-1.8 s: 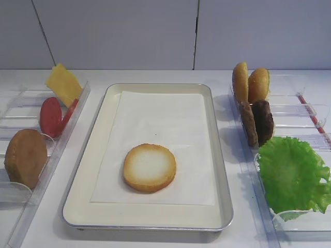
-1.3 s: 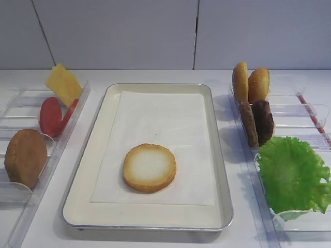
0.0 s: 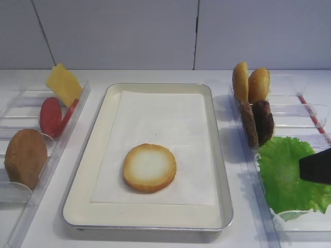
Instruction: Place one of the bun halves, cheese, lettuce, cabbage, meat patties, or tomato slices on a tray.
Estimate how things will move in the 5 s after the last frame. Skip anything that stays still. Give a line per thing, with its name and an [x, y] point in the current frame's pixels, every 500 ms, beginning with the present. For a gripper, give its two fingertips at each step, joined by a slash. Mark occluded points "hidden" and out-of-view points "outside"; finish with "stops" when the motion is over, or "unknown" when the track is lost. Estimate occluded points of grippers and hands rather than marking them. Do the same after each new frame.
round green lettuce leaf: [288, 175] [288, 175] [288, 175] [288, 175] [288, 175] [288, 175] [284, 173] [269, 170] [234, 165] [200, 160] [165, 154]
robot's right gripper: [314, 169]/outside [310, 177]/outside [307, 174]/outside [301, 182]/outside [293, 180]/[323, 189] [286, 170]/[311, 179] [291, 175]/[302, 179] [294, 154]/[297, 155] [290, 133]/[292, 134] [249, 129]/[251, 130] [151, 149]/[153, 150]

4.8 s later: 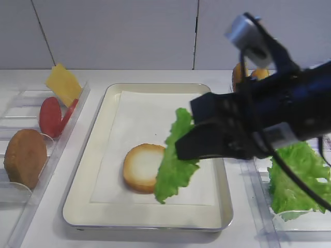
round green lettuce leaf: [177, 156] [140, 149] [122, 160] [137, 162] [148, 162] [149, 163] [149, 163] [151, 164] stops
robot's right gripper: [179, 149]/[181, 150] [135, 149]/[137, 149] [129, 153]/[131, 153] [153, 155]/[156, 155] [165, 157]/[167, 156] [164, 157]/[168, 156] [156, 157]/[174, 155] [170, 151]/[189, 148] [193, 137]/[214, 133] [206, 100]/[229, 96] [269, 116]/[297, 110]

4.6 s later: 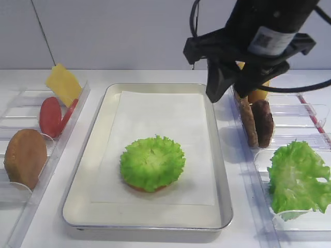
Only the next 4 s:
robot's right gripper: [210, 96]/[234, 93] [279, 120]/[306, 113] outside outside stops

